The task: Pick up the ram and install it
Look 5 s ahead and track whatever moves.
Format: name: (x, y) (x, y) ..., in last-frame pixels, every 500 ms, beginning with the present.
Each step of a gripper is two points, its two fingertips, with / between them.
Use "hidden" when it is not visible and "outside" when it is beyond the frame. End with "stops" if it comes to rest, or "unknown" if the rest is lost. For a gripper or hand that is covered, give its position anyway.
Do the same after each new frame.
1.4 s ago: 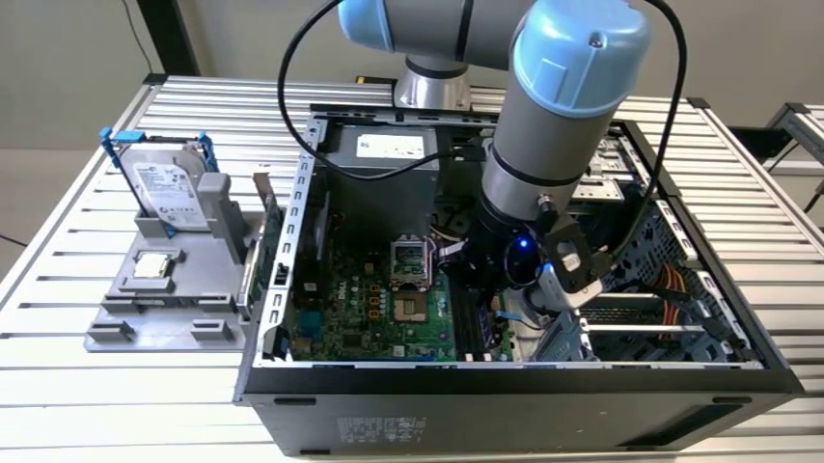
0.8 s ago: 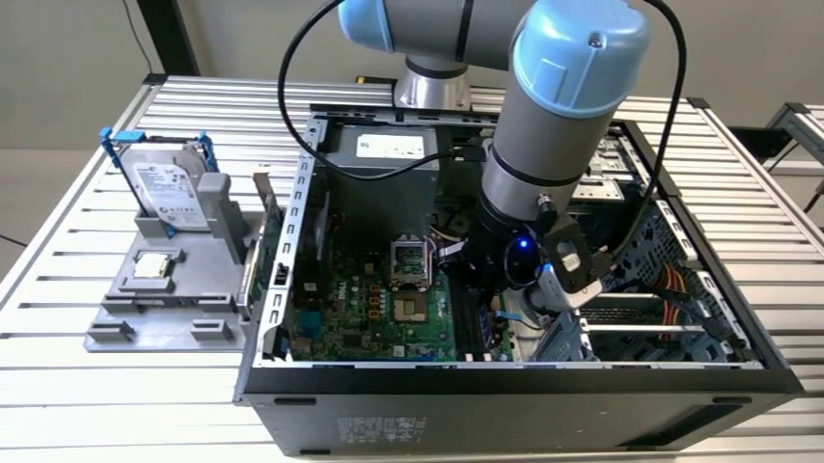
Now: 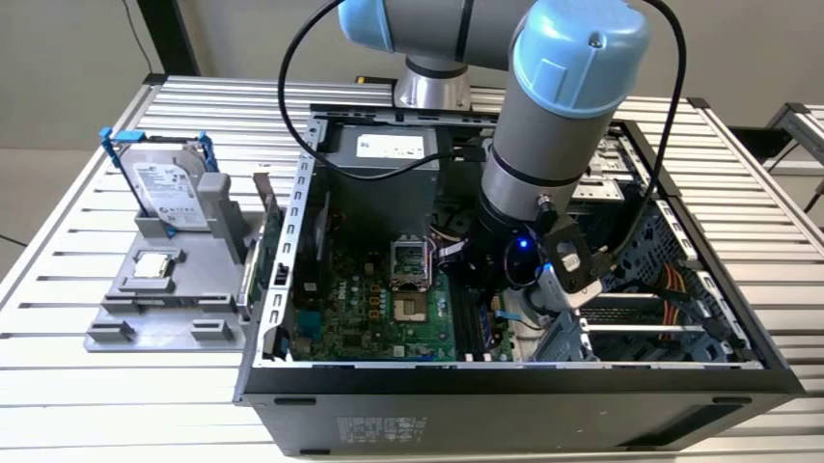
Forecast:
gripper: (481, 302)/(481, 302) (481, 302)/(481, 302) (481, 302)/(481, 302) (481, 300)/(481, 300) (480, 298)/(480, 298) (480, 298)/(480, 298) (519, 291)/(448, 290) (523, 281)/(450, 280) (526, 275)/(452, 273) (487, 280)/(487, 280) (487, 279)/(487, 279)

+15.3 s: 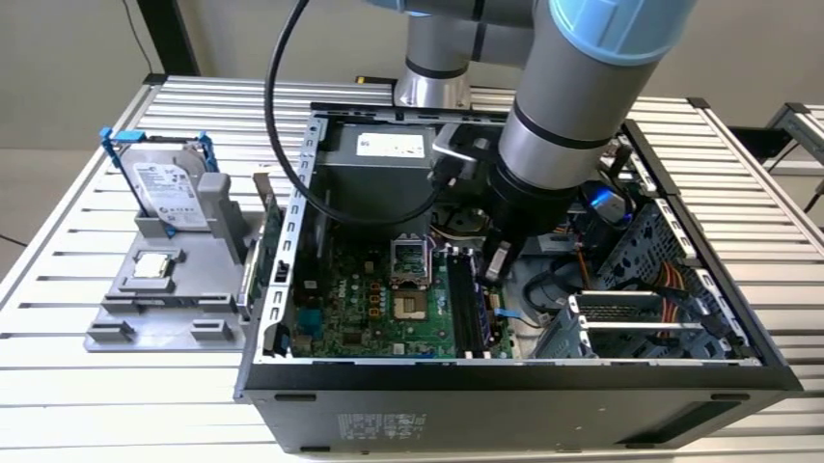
gripper: (485, 281)/(485, 281) (485, 282)/(485, 282) (485, 282)/(485, 282) (485, 283)/(485, 283) (485, 283)/(485, 283) (485, 284)/(485, 284) (485, 285)/(485, 285) (485, 285)/(485, 285) (485, 289)/(485, 289) (485, 295)/(485, 295) (485, 301)/(485, 301)

